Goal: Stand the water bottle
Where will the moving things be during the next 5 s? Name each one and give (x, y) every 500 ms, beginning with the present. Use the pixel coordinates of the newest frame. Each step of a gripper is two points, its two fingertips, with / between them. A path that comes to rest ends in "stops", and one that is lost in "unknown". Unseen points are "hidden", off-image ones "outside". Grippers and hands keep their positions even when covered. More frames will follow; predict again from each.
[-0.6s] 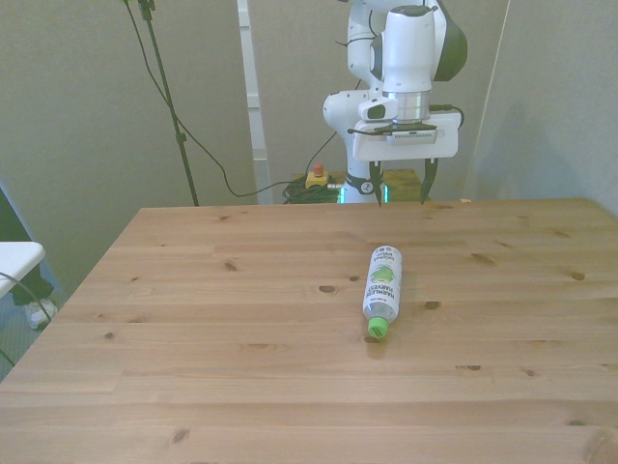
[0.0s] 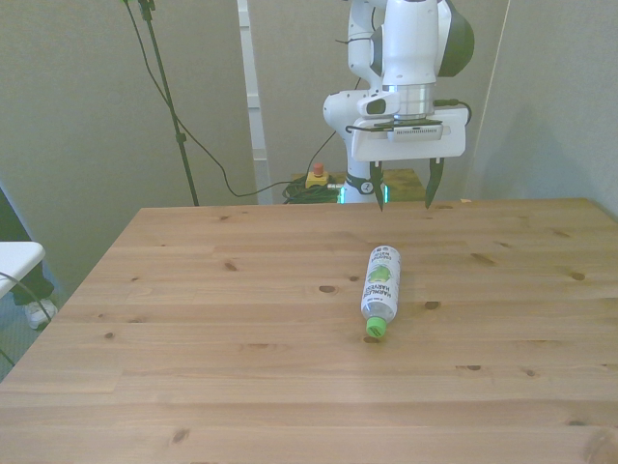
white bottle with green cap: (381, 287) (381, 287) (381, 287) (381, 287) (381, 287) (381, 287) (380, 287) (389, 280) (407, 267) (424, 259) (434, 266)
robot gripper: (382, 212)/(427, 209) (372, 258)/(421, 259) (362, 305)/(416, 310) (356, 333)/(411, 341) (355, 335)/(409, 343) (352, 335)/(401, 343) (358, 336)/(387, 340) (377, 313)/(399, 316) (402, 274)/(427, 278) (425, 242)/(452, 247) (433, 242)/(461, 247)

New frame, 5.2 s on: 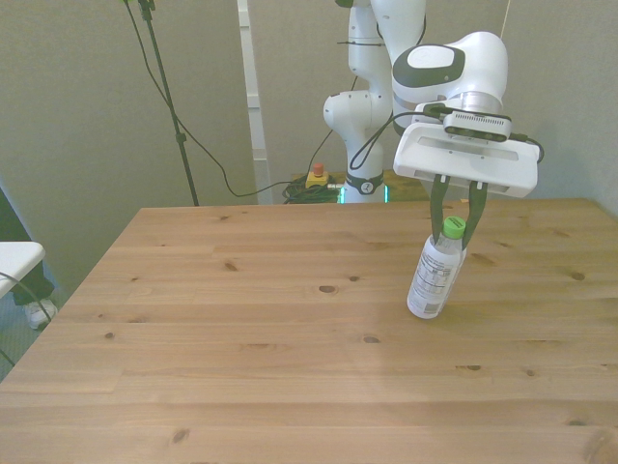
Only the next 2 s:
robot gripper: (435, 246)/(463, 250) (432, 247)/(459, 251) (427, 240)/(456, 245) (411, 200)/(454, 206) (395, 161)/(451, 167)

